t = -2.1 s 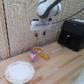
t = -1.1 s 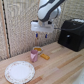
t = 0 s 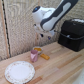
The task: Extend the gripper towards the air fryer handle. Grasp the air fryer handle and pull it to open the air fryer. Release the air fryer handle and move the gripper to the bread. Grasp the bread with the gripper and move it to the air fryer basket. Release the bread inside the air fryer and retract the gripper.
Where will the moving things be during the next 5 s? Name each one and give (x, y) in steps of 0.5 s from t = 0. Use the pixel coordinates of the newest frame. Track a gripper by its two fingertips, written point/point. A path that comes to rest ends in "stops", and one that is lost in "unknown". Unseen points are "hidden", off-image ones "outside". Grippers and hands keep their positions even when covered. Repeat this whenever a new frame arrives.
black air fryer basket: (70, 40) (70, 40) (70, 40) (70, 40) (70, 40) (70, 40) (70, 40) (70, 40) (69, 41) (69, 41) (68, 42)
gripper: (49, 38)/(43, 36) (54, 40)/(49, 38) (59, 39)/(54, 37) (65, 40)/(60, 37) (69, 42)/(65, 39) (70, 41)/(65, 38) (69, 39)/(64, 36) (69, 39)/(67, 38) (69, 40)/(66, 39) (67, 41)/(64, 40) (66, 41)/(63, 40)

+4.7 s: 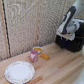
black air fryer basket: (68, 41) (68, 42) (68, 42) (67, 42) (67, 42) (66, 43) (64, 44) (64, 45) stops
gripper: (66, 41)/(63, 40) (66, 41)/(63, 40) (66, 42)/(63, 40) (65, 42)/(62, 41) (65, 42)/(62, 41) (63, 44)/(60, 43) (59, 46)/(56, 45) (59, 47)/(55, 45) (60, 44)/(54, 42) (58, 42)/(51, 40) (57, 43)/(49, 42)

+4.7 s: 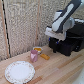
golden bread loaf: (45, 57) (45, 57) (45, 57) (45, 57) (45, 57) (45, 57) (45, 57) (45, 57) (45, 56) (45, 51) (46, 42)
gripper: (57, 43)/(50, 41) (57, 42)/(49, 41) (56, 40)/(48, 41) (53, 41)/(46, 43) (51, 46)/(45, 48) (51, 50)/(46, 52) (51, 54)/(45, 56) (50, 56)/(45, 58) (49, 56)/(45, 58) (48, 51)/(44, 52) (49, 41)/(45, 43)

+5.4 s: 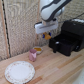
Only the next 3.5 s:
golden bread loaf: (46, 36) (46, 32) (50, 30) (57, 30) (61, 33) hidden hidden hidden
gripper: (49, 35)/(45, 37) (50, 32)/(44, 33) (53, 31)/(48, 31) (60, 31)/(55, 31) (64, 34)/(60, 33) (66, 37)/(62, 36) (64, 41)/(60, 39) (63, 43)/(59, 41)

